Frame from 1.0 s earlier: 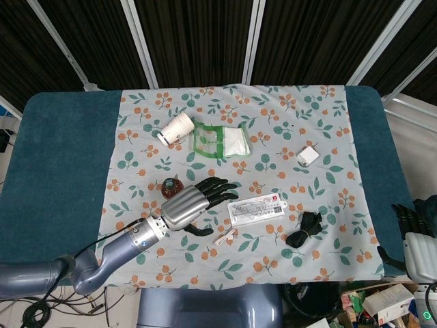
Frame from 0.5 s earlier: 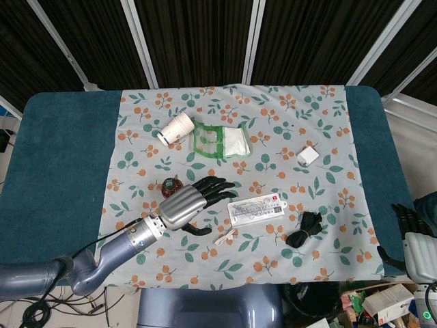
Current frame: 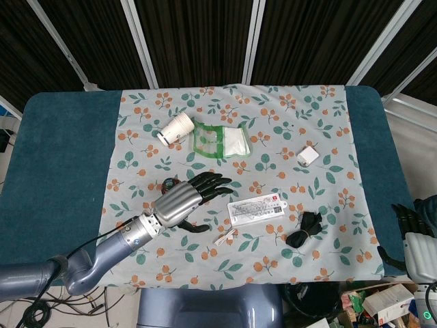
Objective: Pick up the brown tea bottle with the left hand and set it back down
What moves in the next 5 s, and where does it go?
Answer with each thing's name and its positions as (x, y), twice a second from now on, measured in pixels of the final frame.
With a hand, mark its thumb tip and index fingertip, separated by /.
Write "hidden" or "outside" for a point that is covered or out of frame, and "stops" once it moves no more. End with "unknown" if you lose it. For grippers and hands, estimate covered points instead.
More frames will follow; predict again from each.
brown tea bottle: (175, 194) (175, 194) (175, 194) (175, 194) (175, 194) (175, 194) (176, 194) (178, 193) (176, 176) (184, 178) (199, 187)
left robot hand: (210, 228)/(234, 191) (180, 214)/(193, 163) (139, 219)/(139, 163) (139, 215)/(137, 164) (158, 215)/(159, 168) (172, 213)/(173, 167) (180, 209)/(183, 168) (184, 203)/(190, 182) (183, 188)/(190, 166) (177, 186)/(196, 162) (197, 203)/(214, 175)

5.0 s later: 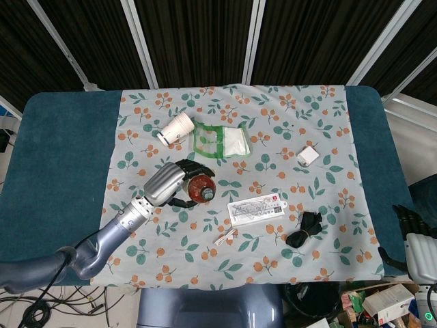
brown tea bottle: (199, 187) (183, 176) (186, 191) (184, 195) (193, 203) (172, 192) (170, 199) (170, 200) (173, 197) (173, 196) (162, 195)
left robot hand: (197, 203)/(214, 175) (185, 186)/(203, 161) (189, 204)/(206, 180) (178, 206)/(199, 184) (192, 220)/(212, 193) (171, 202)/(191, 178) (174, 211)/(188, 188) (176, 210)/(185, 190) (179, 205)/(185, 184) (179, 206)/(184, 176) (165, 207)/(169, 170)

